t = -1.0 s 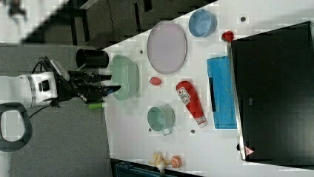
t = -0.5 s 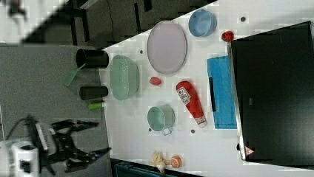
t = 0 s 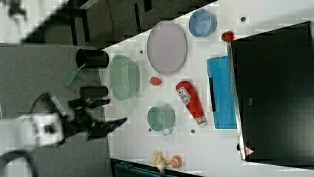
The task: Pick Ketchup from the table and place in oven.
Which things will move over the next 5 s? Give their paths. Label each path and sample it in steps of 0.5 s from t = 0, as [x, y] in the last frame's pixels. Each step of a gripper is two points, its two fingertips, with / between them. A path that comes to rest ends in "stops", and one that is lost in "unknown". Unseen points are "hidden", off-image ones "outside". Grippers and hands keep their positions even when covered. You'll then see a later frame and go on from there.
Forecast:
red ketchup bottle: [191, 102] [191, 102] [191, 102] [188, 100] [181, 95] [174, 90] [178, 87] [199, 88] [219, 89] hidden hidden
black robot gripper: [110, 101]/[127, 119] [163, 111]/[174, 112] [173, 106]/[187, 103] [177, 101]/[192, 96] [173, 97]/[187, 92] [168, 93]/[182, 88] [174, 91]/[187, 86] [195, 91]/[206, 88] [216, 92]/[226, 90] [224, 89]/[233, 88] [218, 85]/[227, 83]

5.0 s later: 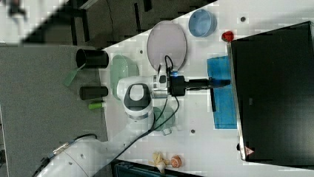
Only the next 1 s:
black robot gripper: [221, 85]/[231, 82] [178, 84]/[190, 90] [135, 84]/[149, 98]

